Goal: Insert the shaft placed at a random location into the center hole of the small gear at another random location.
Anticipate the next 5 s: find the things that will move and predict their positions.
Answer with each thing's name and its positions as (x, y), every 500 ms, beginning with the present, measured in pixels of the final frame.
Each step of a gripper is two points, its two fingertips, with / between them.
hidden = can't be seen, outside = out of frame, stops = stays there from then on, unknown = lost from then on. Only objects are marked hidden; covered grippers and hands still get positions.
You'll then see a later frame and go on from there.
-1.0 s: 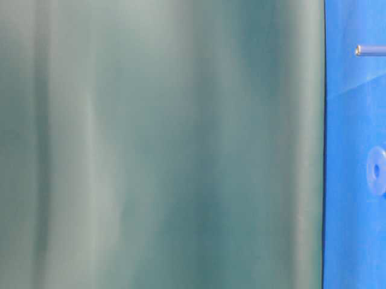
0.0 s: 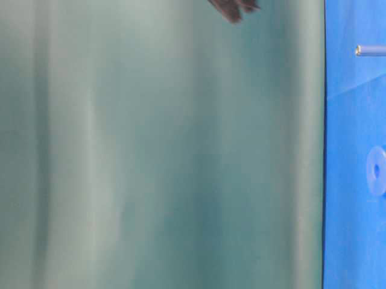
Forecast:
light blue shaft with brass tip: (377, 51) (377, 51) (377, 50) (377, 50) (342, 56) (332, 57) (334, 106) (340, 163) (351, 174) (356, 177) (332, 176)
black robot gripper: (255, 10)/(237, 21) (345, 46)/(318, 49) (376, 58)/(350, 58) (367, 59)/(357, 59) (326, 66)/(321, 65) (315, 67)/(311, 66) (316, 116)/(312, 114) (321, 174)/(318, 171) (332, 186)/(328, 183) (337, 194)/(332, 191) (313, 190)/(309, 187)

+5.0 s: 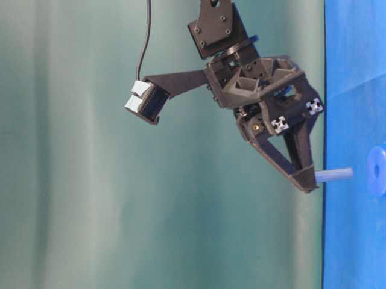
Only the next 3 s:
light blue shaft with brass tip: (332, 176) (345, 174) (369, 173) hidden hidden hidden (384, 175)
black robot gripper: (312, 190)/(309, 187) (326, 188)/(322, 185) (353, 187)/(348, 185) (364, 185)/(357, 183) (374, 183)/(366, 180) (367, 183)/(343, 173) (296, 177)/(290, 172)

